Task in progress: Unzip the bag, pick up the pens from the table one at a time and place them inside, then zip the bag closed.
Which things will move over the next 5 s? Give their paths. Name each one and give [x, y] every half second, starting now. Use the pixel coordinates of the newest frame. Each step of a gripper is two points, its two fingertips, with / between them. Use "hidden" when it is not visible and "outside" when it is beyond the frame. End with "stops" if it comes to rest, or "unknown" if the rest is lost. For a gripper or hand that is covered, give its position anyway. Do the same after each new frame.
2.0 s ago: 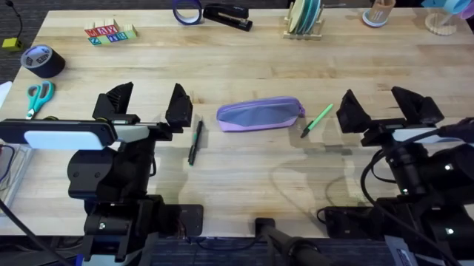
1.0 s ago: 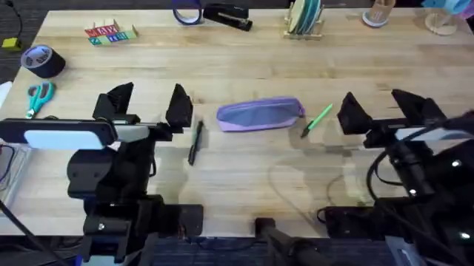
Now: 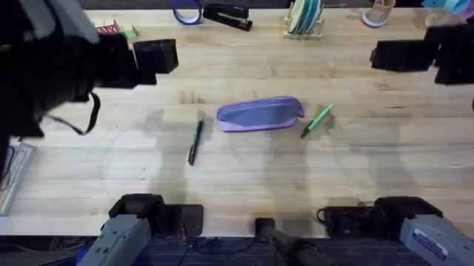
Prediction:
robot's left gripper: [109, 47]/[161, 47] [146, 52]/[187, 76] [159, 56]/[192, 91] [160, 57]/[193, 92] [185, 74]/[206, 115] [191, 79]/[207, 118] [194, 86]/[206, 120] [208, 89]/[214, 123] [216, 89]/[220, 118] [228, 95]/[230, 123] [235, 100]/[235, 126]
robot's right gripper: [377, 53]/[426, 52] [370, 53]/[416, 53] stops

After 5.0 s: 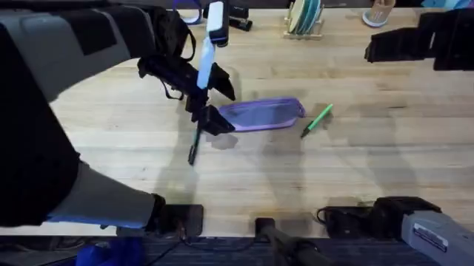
robot's left gripper: [235, 100]/[235, 126] [234, 110]/[234, 111] stops
robot's right gripper: [370, 52]/[417, 52] [370, 52]/[417, 52] [369, 57]/[416, 57] [364, 67]/[402, 54] [376, 77]/[403, 56] [383, 63]/[415, 36] [371, 73]/[390, 34] [354, 84]/[360, 54] [353, 96]/[355, 63] [354, 99]/[354, 64] [354, 102]/[353, 67]

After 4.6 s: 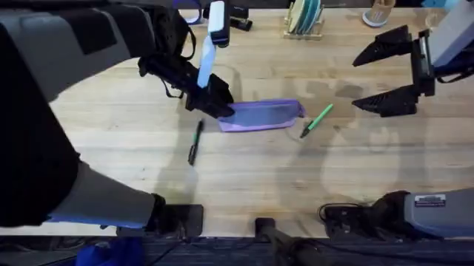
robot's right gripper: [354, 100]/[354, 65] [353, 103]/[351, 68] [349, 106]/[345, 71] [348, 106]/[344, 71] [333, 114]/[326, 84] [320, 118]/[312, 92] [309, 121]/[300, 98] [304, 124]/[295, 103] [300, 114]/[299, 113] [300, 114]/[300, 114] [306, 106]/[306, 106]

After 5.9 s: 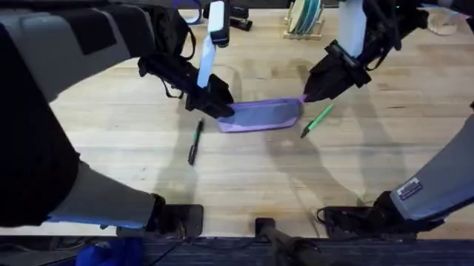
robot's left gripper: [234, 111]/[234, 111] [234, 111]/[234, 111] [234, 111]/[234, 111] [234, 111]/[234, 111] [234, 112]/[234, 112] [233, 112]/[233, 112] [233, 112]/[233, 112] [233, 112]/[233, 112] [233, 111]/[233, 111] [233, 110]/[233, 115] [231, 106]/[231, 133]
robot's right gripper: [304, 98]/[304, 98] [292, 102]/[292, 102] [280, 103]/[280, 103] [269, 109]/[269, 109] [256, 108]/[256, 108] [242, 110]/[242, 110] [236, 114]/[236, 114] [238, 113]/[235, 109] [249, 121]/[236, 104] [273, 107]/[256, 77] [278, 104]/[261, 74]

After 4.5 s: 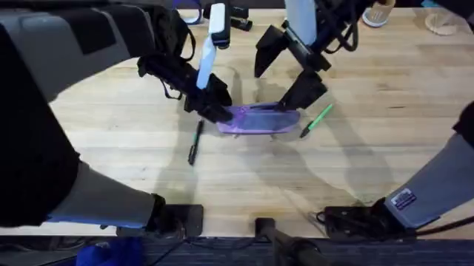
robot's left gripper: [233, 110]/[233, 115] [231, 106]/[231, 133] [220, 91]/[229, 115] [203, 76]/[221, 104] [170, 65]/[201, 100] [165, 61]/[198, 98] stops
robot's right gripper: [273, 107]/[256, 77] [278, 104]/[261, 74] [282, 99]/[265, 68] [301, 69]/[287, 33] [306, 61]/[301, 26] [299, 64]/[297, 40] [294, 63]/[294, 63] [288, 67]/[288, 67] [286, 68]/[286, 68] [287, 68]/[287, 68] [285, 83]/[285, 83]

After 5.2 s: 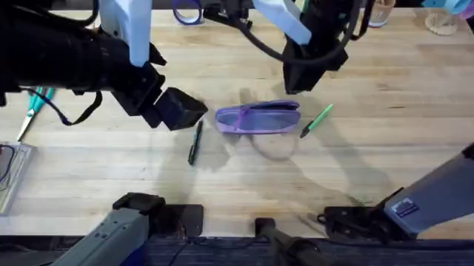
robot's right gripper: [286, 91]/[286, 91] [288, 103]/[288, 103] [282, 99]/[282, 99] [277, 98]/[277, 98] [274, 102]/[274, 102] [269, 105]/[269, 105] [266, 111]/[266, 111] [268, 119]/[264, 104] [268, 124]/[262, 99] [268, 124]/[262, 99] [269, 118]/[267, 91]

